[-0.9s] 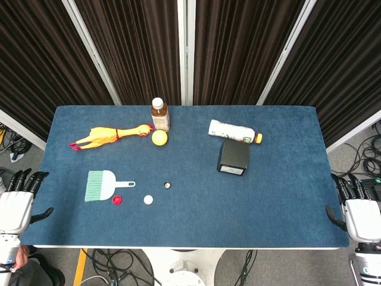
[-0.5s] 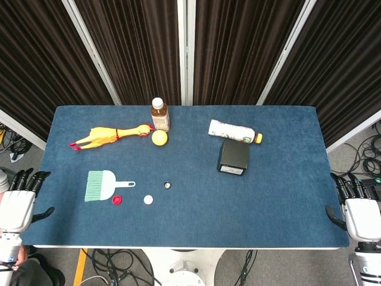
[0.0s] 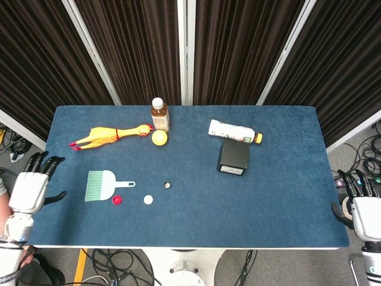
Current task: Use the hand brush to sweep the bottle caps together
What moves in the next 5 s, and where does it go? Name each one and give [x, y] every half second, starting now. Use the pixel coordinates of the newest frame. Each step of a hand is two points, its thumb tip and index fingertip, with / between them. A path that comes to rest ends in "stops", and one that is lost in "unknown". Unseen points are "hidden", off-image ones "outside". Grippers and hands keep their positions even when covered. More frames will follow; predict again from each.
mint green hand brush: [105, 186] [105, 186] [105, 186] [105, 186] [105, 186] [106, 185] [108, 184] [107, 184] [107, 194] [109, 199] [127, 198]
left robot hand: [65, 192]/[64, 159] [105, 183]/[109, 160] [112, 187]/[119, 169] [117, 189]/[124, 174] [120, 189]/[126, 175] [120, 187]/[127, 175] [121, 185]/[127, 175] [115, 186]/[120, 173] [114, 194]/[116, 181] [116, 198]/[118, 187] [136, 196]/[137, 185]
right robot hand: [333, 204]/[339, 171] [338, 203]/[345, 170] [339, 204]/[347, 171] [340, 204]/[348, 172] [341, 204]/[349, 173] [342, 205]/[351, 173] [343, 206]/[352, 173] [349, 207]/[355, 173] [363, 211]/[357, 167] stops
human hand: [29, 248]/[32, 257] [26, 270]/[25, 276] [25, 254]/[25, 260] [26, 248]/[26, 253] [27, 247]/[26, 252] [28, 247]/[26, 252] [28, 247]/[26, 252] outside [24, 248]/[27, 255] stops

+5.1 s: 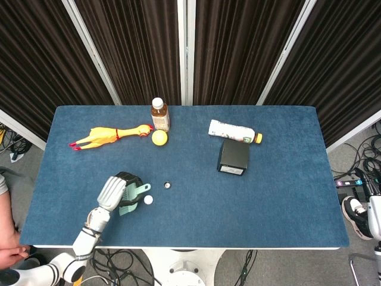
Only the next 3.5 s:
mint green hand brush: [131, 197] [152, 196] [152, 194] [157, 194] [169, 181] [164, 176] [115, 177] [110, 184]
white bottle cap: [148, 200] hidden hidden hidden hidden [171, 193] stops
black bottle cap: [167, 185] [167, 185] [167, 185] [167, 185] hidden [174, 181] stops
left robot hand: [140, 196]/[141, 184] [161, 194]/[163, 183] [161, 191]/[160, 180] [165, 190]/[164, 179] [179, 176]/[176, 166] [173, 173]/[173, 161] [126, 183]/[133, 169] [121, 192]/[134, 164]
right robot hand: [362, 212]/[355, 169] [365, 213]/[360, 169] [364, 212]/[358, 168] [366, 213]/[362, 170] [369, 214]/[365, 175] [370, 215]/[370, 177] [366, 213]/[363, 171] [369, 214]/[367, 175]

